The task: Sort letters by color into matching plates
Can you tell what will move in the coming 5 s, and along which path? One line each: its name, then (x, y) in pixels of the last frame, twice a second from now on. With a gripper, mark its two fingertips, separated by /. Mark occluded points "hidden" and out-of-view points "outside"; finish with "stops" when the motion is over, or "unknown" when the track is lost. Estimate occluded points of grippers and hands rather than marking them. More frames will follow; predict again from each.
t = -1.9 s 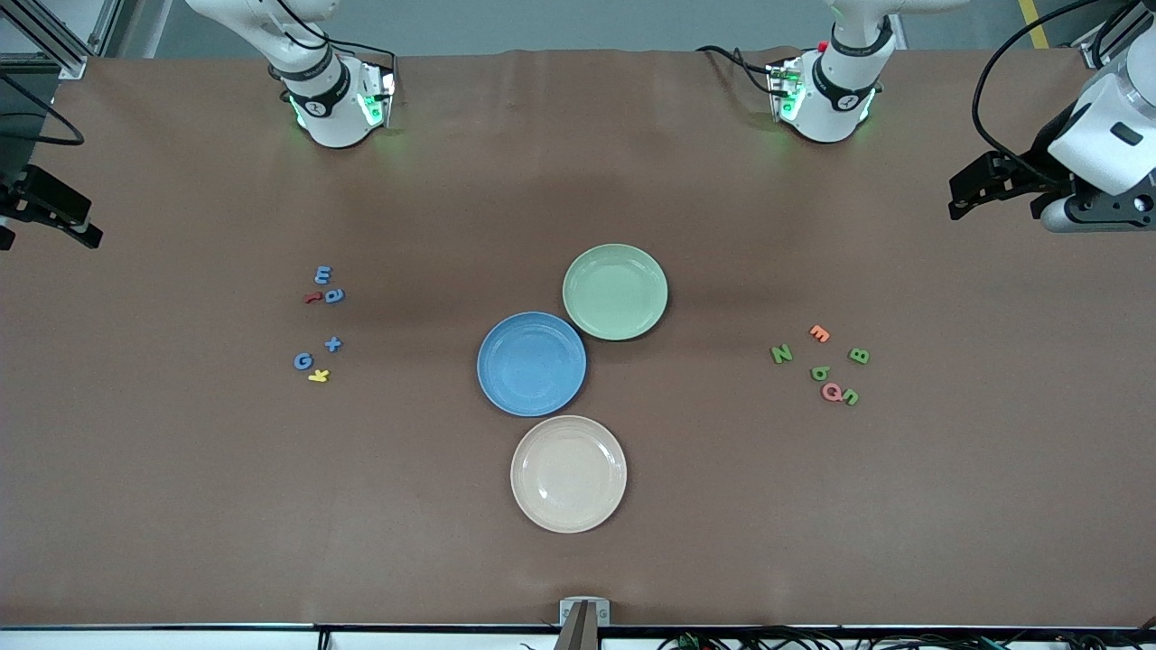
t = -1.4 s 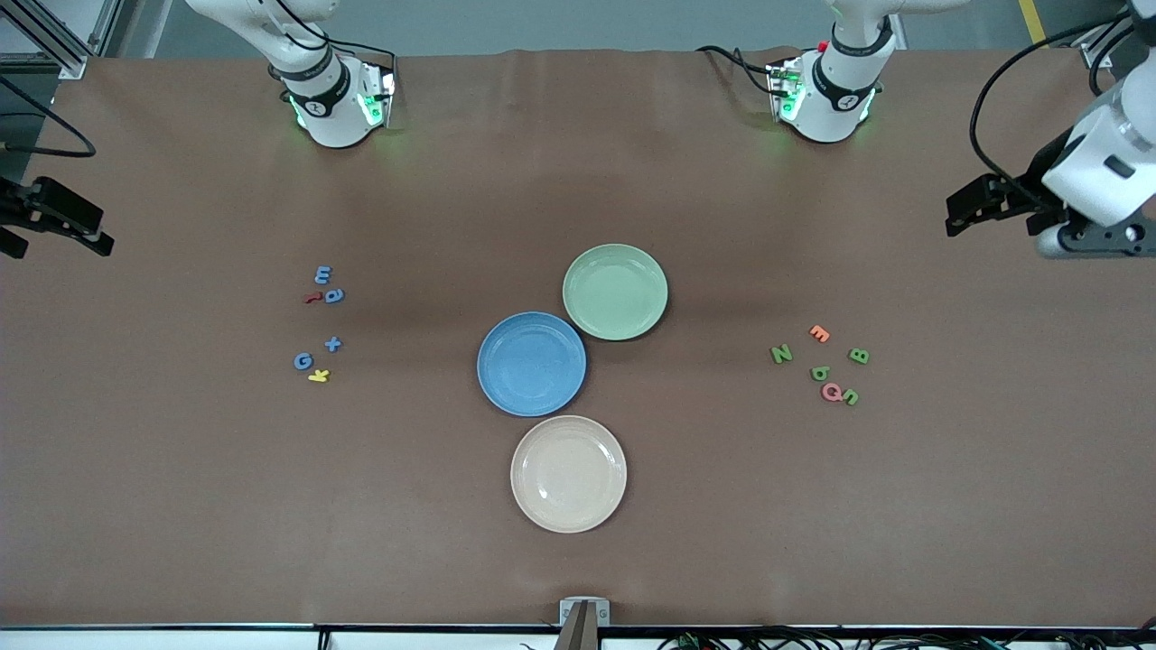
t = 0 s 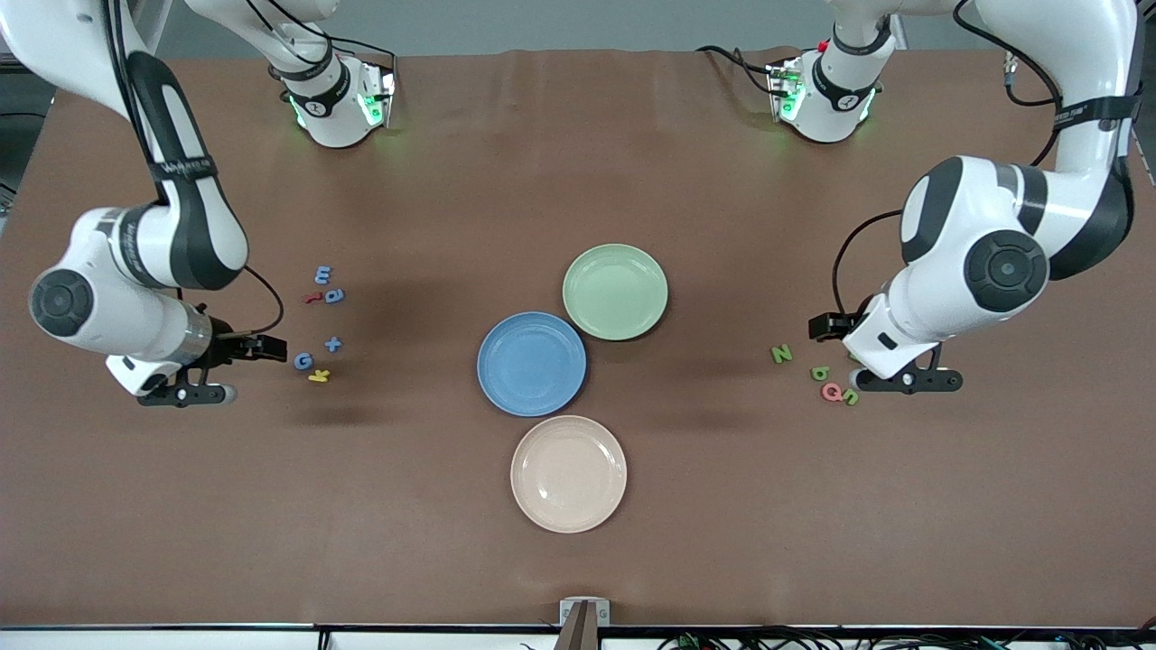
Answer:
blue letter G: (303, 361) (303, 361) (303, 361) (303, 361) (303, 361) (303, 361) (301, 363) (308, 362) (381, 338) (450, 326) (510, 343)
robot's left gripper: (820, 337)/(879, 336) (798, 349)/(851, 345) (776, 355)/(821, 342) (772, 355)/(805, 342) (771, 356)/(799, 345) (772, 357)/(793, 348) (775, 357)/(790, 351) (773, 362)/(789, 356) (724, 337)/(742, 332) (642, 291)/(659, 285) (622, 287)/(638, 281)
robot's right gripper: (231, 359)/(281, 356) (256, 367)/(303, 364) (274, 354)/(317, 352) (279, 357)/(316, 355) (284, 357)/(315, 355) (286, 362)/(315, 360) (292, 364)/(309, 363) (284, 365)/(301, 364) (332, 339)/(352, 339) (451, 325)/(471, 326) (501, 344)/(519, 344)

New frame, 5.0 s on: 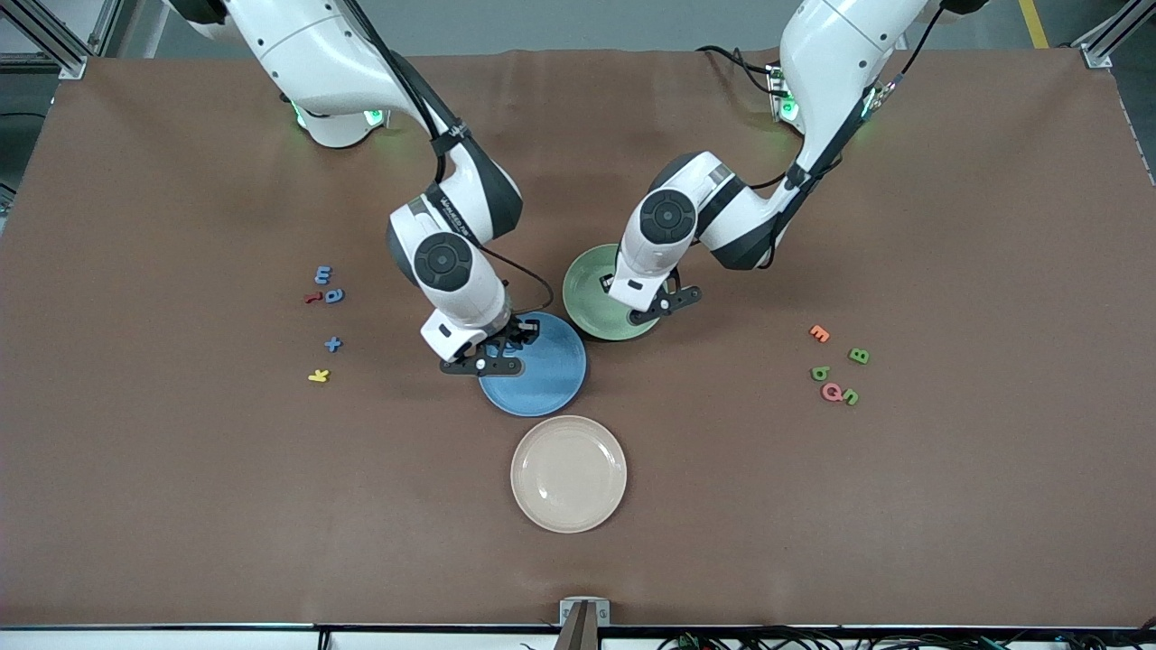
blue letter G: (511, 343) hidden hidden (540, 348) stops
robot's left gripper: (622, 287)/(638, 281) (627, 315)/(669, 295) (740, 361)/(785, 343) (782, 368)/(829, 356) (776, 367)/(824, 358) (784, 374)/(830, 367) (781, 375)/(825, 369) stops
robot's right gripper: (501, 345)/(520, 344) (527, 346)/(545, 346) (528, 346)/(549, 345) (452, 334)/(504, 335) (333, 334)/(387, 336) (295, 349)/(344, 348) (297, 341)/(343, 341) (301, 346)/(341, 347) (310, 346)/(348, 346) (318, 347)/(343, 347) (323, 348)/(338, 348)

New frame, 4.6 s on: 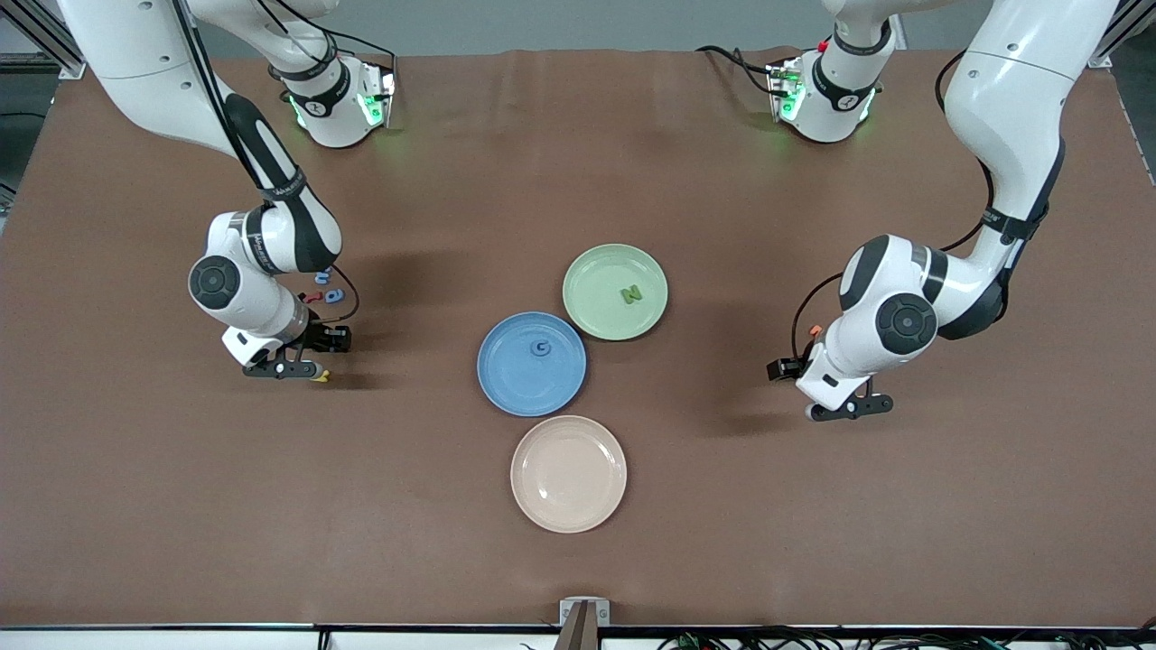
robot's right gripper: (318, 347)/(343, 347) (322, 348)/(338, 348) (315, 349)/(332, 349) (388, 364)/(407, 365) (501, 351)/(518, 354) (534, 371)/(551, 374) (546, 371)/(562, 374) (539, 364)/(567, 369) (474, 336)/(526, 344) (355, 318)/(409, 317) (299, 325)/(349, 320)

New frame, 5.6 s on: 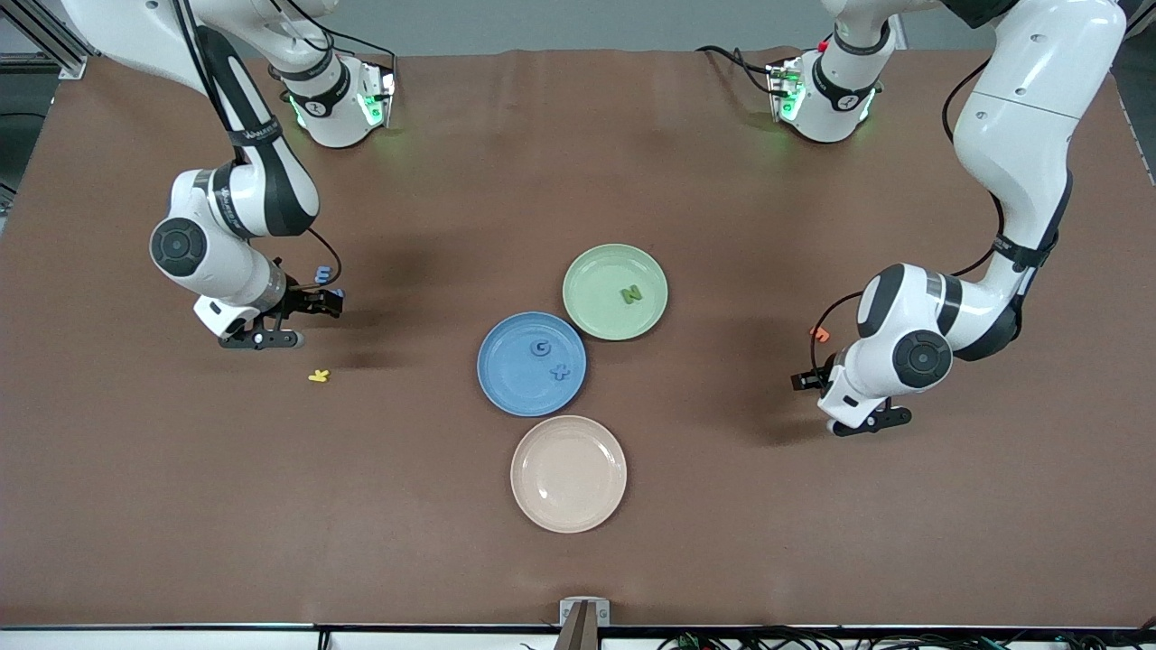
robot's left gripper: (801, 382)/(837, 374) (814, 376)/(847, 370) (805, 372)/(836, 367) (806, 371)/(834, 367) (808, 372)/(834, 367) (810, 372)/(835, 367) (811, 371)/(835, 367) (812, 371)/(831, 368) (807, 374)/(825, 372) (783, 378)/(801, 377) (765, 373)/(784, 372)
robot's right gripper: (287, 314)/(334, 313) (296, 307)/(341, 311) (294, 307)/(339, 312) (302, 306)/(348, 310) (310, 303)/(352, 306) (301, 302)/(340, 305) (317, 300)/(355, 302) (322, 300)/(357, 303) (323, 300)/(355, 303) (323, 300)/(349, 303) (325, 299)/(340, 301)

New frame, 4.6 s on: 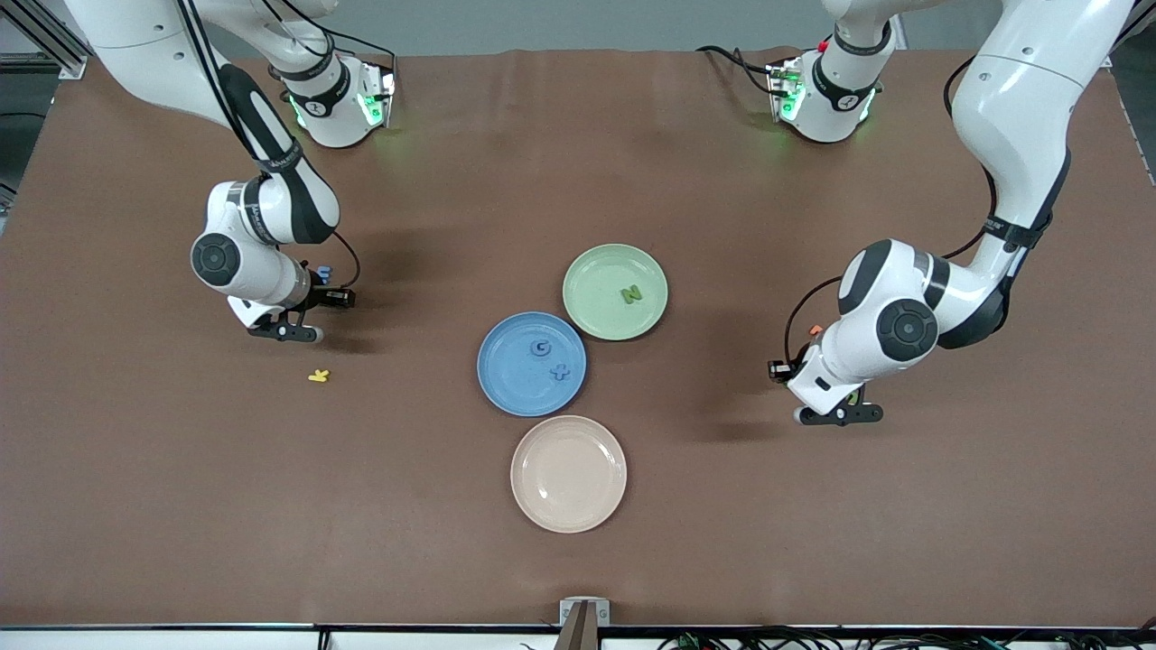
robot's left gripper: (778, 378)/(796, 377) (760, 372)/(779, 371) (733, 364)/(752, 363) (695, 347)/(713, 345) (660, 328)/(679, 324) (631, 308)/(649, 303) (595, 283)/(612, 277) (593, 296)/(631, 280) (669, 349)/(713, 330) (769, 370)/(817, 360) (819, 355)/(870, 359)
robot's right gripper: (325, 300)/(345, 302) (325, 299)/(340, 301) (314, 309)/(331, 311) (367, 334)/(386, 337) (458, 334)/(476, 339) (494, 352)/(504, 355) (446, 343)/(483, 353) (338, 324)/(388, 329) (273, 310)/(321, 310) (251, 300)/(296, 300) (277, 287)/(319, 287)

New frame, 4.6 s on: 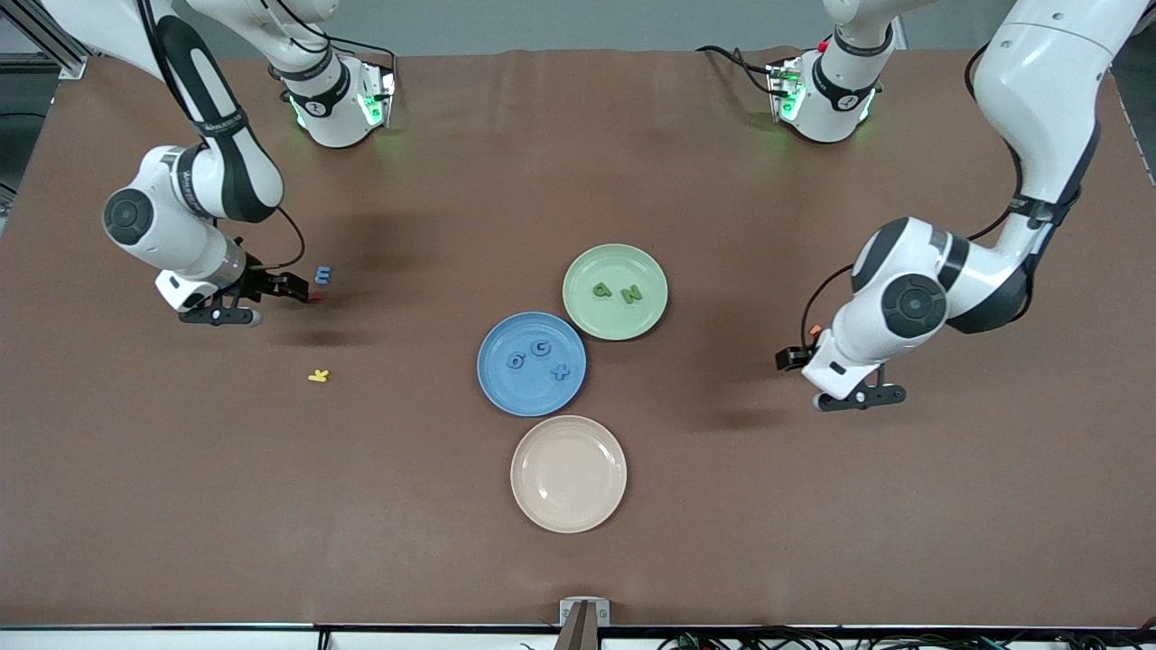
robot's left gripper: (790, 366)/(839, 360) (820, 353)/(871, 360) (825, 348)/(875, 358) (839, 340)/(887, 355) (834, 332)/(880, 347) (831, 331)/(876, 347) (830, 331)/(876, 347) (834, 331)/(879, 349) (846, 342)/(883, 358) (844, 348)/(875, 362) (852, 355)/(868, 362)
robot's right gripper: (260, 297)/(303, 298) (281, 283)/(322, 285) (293, 279)/(334, 280) (300, 278)/(335, 279) (306, 279)/(336, 280) (312, 280)/(327, 281) (313, 280)/(325, 281) (306, 287)/(319, 287) (321, 308)/(336, 309) (423, 347)/(438, 349) (497, 372)/(511, 372)

